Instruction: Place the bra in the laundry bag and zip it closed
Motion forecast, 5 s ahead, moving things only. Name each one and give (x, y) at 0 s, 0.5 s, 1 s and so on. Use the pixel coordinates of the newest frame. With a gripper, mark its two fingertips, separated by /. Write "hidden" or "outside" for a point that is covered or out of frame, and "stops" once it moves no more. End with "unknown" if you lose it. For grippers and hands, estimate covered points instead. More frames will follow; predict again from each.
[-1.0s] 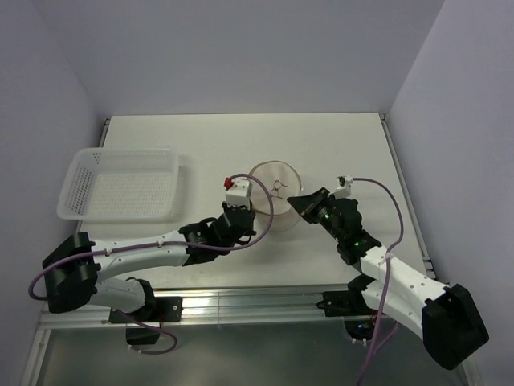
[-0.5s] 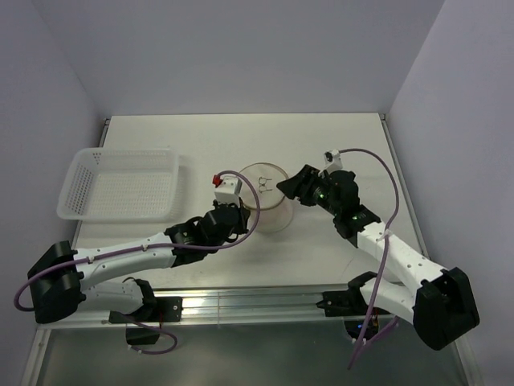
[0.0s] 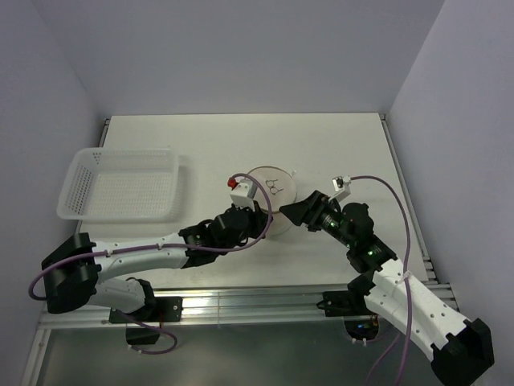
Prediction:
round white mesh laundry bag: (271, 201) (266, 203) (263, 203) (264, 204) (267, 206) (271, 208) (271, 210) (272, 210) (275, 204) (263, 204) (261, 205)
robot's left gripper: (271, 217)/(271, 217) (274, 220)/(275, 220) (265, 222)/(265, 222) (243, 215)/(243, 215) (247, 218)/(247, 218) (264, 223)/(264, 223) (269, 225)/(269, 226) (274, 226)/(274, 226) (255, 224)/(255, 224) (249, 221)/(249, 221) (276, 229)/(276, 229)
robot's right gripper: (281, 207)/(293, 211) (279, 206)/(282, 208) (283, 206)/(283, 206) (291, 200)/(291, 200) (290, 200)/(294, 201) (275, 212)/(287, 215) (285, 208)/(297, 212) (282, 214)/(288, 216) (296, 203)/(296, 203) (284, 191)/(285, 191) (286, 190)/(301, 192)

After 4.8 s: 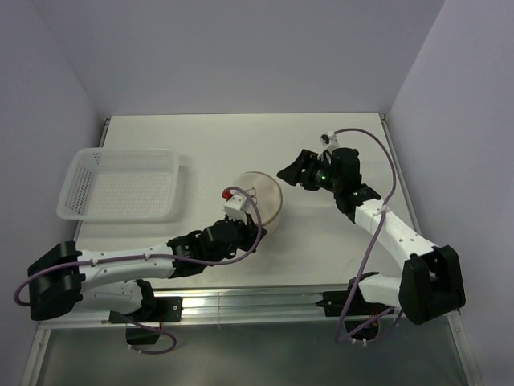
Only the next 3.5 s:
round white mesh laundry bag: (259, 204) (264, 206) (263, 209) (265, 210) (265, 211) (263, 211) (271, 210) (271, 210)
robot's left gripper: (265, 230)/(265, 230) (280, 224)/(281, 225) (281, 227)/(282, 227) (264, 227)/(264, 227) (243, 223)/(243, 223) (240, 223)/(241, 223) (201, 203)/(229, 203) (193, 199)/(221, 200)
robot's right gripper: (278, 174)/(293, 177) (282, 208)/(295, 209) (281, 210)/(281, 210) (287, 203)/(287, 203) (288, 204)/(288, 204) (286, 205)/(286, 205) (291, 202)/(300, 203) (313, 184)/(335, 187)

